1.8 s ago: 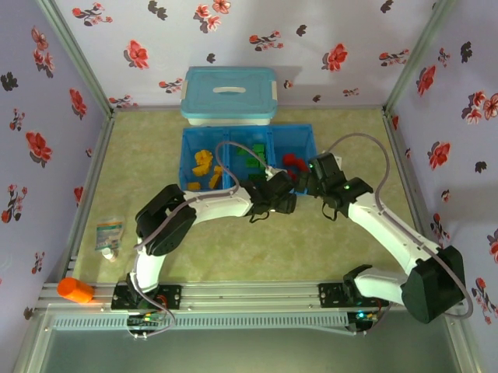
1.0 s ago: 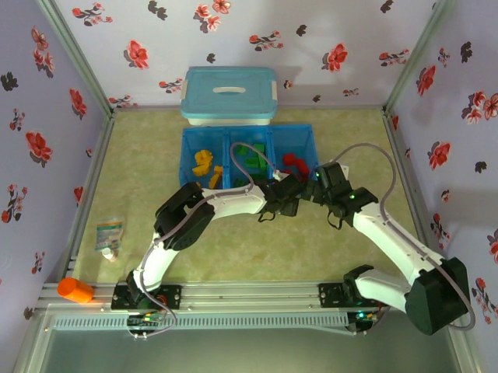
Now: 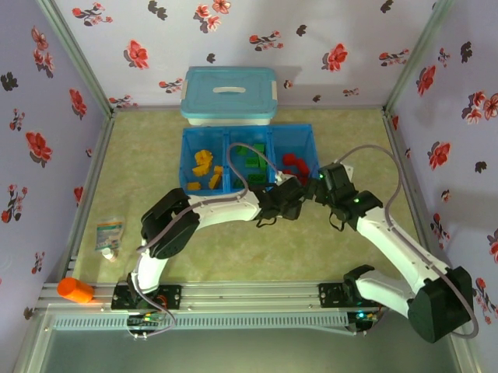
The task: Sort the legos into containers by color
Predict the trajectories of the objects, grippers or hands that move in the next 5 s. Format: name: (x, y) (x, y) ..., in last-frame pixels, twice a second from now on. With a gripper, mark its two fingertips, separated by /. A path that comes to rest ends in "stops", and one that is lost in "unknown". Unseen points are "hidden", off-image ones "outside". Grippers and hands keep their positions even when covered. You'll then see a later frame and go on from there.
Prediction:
robot's left gripper: (278, 203)/(294, 207) (287, 188)/(303, 192) (289, 172)/(305, 177) (287, 166)/(303, 170) (286, 160)/(306, 165) (274, 164)/(295, 171) (230, 168)/(254, 175) (165, 180)/(194, 181) (126, 195)/(157, 187) (121, 209)/(151, 200) (123, 207)/(153, 198)
robot's right gripper: (314, 186)/(342, 194) (337, 187)/(365, 200) (338, 193)/(366, 206) (339, 192)/(367, 206) (340, 192)/(367, 206) (339, 192)/(366, 206) (329, 191)/(357, 200) (339, 186)/(369, 194) (346, 191)/(376, 200) (342, 198)/(372, 204) (341, 198)/(371, 205)

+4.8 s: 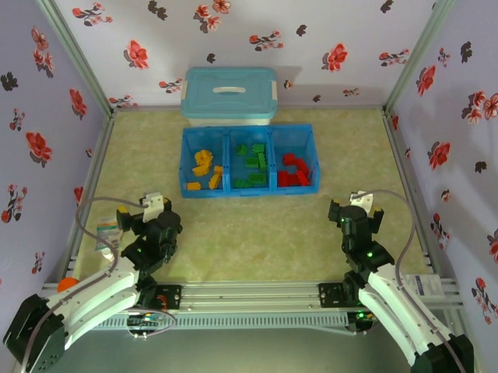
robot's left gripper: (124, 206)/(154, 198) (116, 207)/(146, 196) (112, 207)/(141, 194) (110, 205)/(139, 191) (114, 199)/(143, 187) (122, 194)/(151, 185) (138, 180)/(167, 178) (141, 178)/(170, 178) (128, 171)/(156, 166) (140, 175)/(167, 174) (136, 173)/(163, 172)
robot's right gripper: (341, 201)/(371, 207) (344, 194)/(373, 203) (350, 189)/(378, 201) (359, 188)/(385, 203) (363, 186)/(387, 203) (359, 180)/(384, 195) (344, 178)/(370, 187) (334, 175)/(361, 179) (342, 168)/(368, 175) (330, 171)/(357, 174) (333, 171)/(359, 175)

